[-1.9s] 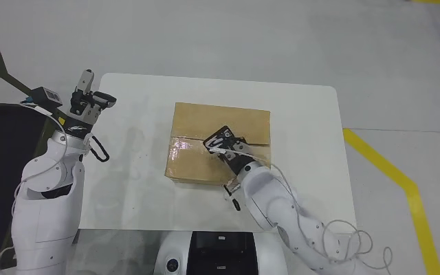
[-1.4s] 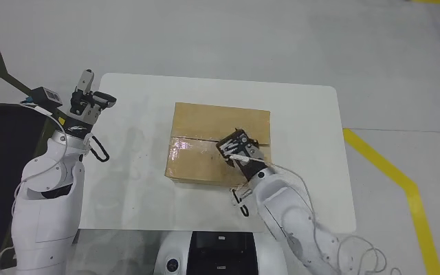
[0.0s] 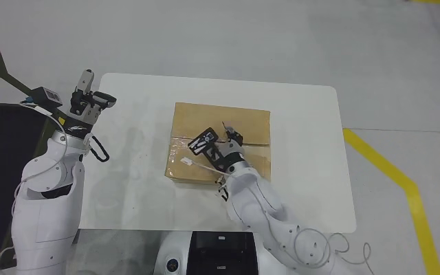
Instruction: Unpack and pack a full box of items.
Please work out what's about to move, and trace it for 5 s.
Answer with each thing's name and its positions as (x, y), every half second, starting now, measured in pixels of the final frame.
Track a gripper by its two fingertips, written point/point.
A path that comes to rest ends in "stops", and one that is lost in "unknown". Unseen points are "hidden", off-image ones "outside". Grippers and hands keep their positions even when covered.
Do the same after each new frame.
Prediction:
robot's right gripper: (207, 140)/(230, 121) (215, 127)/(219, 124) (203, 145)/(230, 125) (209, 139)/(224, 127) (207, 140)/(220, 128) (210, 137)/(215, 132) (214, 133)/(214, 133) (231, 129)/(231, 129) (244, 137)/(245, 136) (253, 137)/(262, 134) (271, 132)/(283, 131)

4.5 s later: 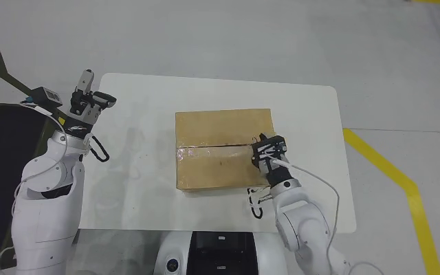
brown cardboard box: (226, 149) (226, 149) (226, 149) (226, 149) (226, 149) (226, 149) (226, 149) (229, 150) (235, 153) (241, 156) (241, 156)
robot's right gripper: (253, 137)/(262, 134) (271, 132)/(283, 131) (248, 144)/(268, 136) (225, 161)/(254, 142) (230, 148)/(258, 133) (249, 136)/(250, 136) (253, 134)/(254, 134) (264, 134)/(264, 134) (278, 131)/(278, 131) (282, 132)/(291, 132) (290, 127)/(308, 129)

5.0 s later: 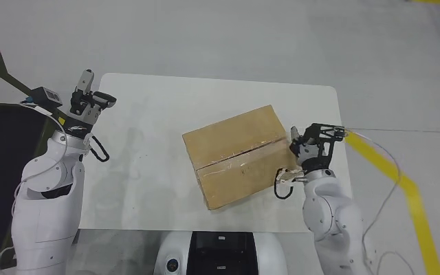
brown cardboard box: (241, 156) (241, 156) (241, 156) (241, 156) (241, 156) (241, 156) (245, 157) (249, 158) (252, 158) stops
robot's right gripper: (290, 127)/(308, 129) (287, 128)/(287, 128) (255, 145)/(255, 145) (247, 145)/(247, 145) (260, 142)/(260, 142) (266, 135)/(266, 135) (279, 130)/(279, 130) (290, 127)/(290, 127) (290, 126)/(290, 126) (302, 120)/(303, 120) (323, 118)/(323, 118)

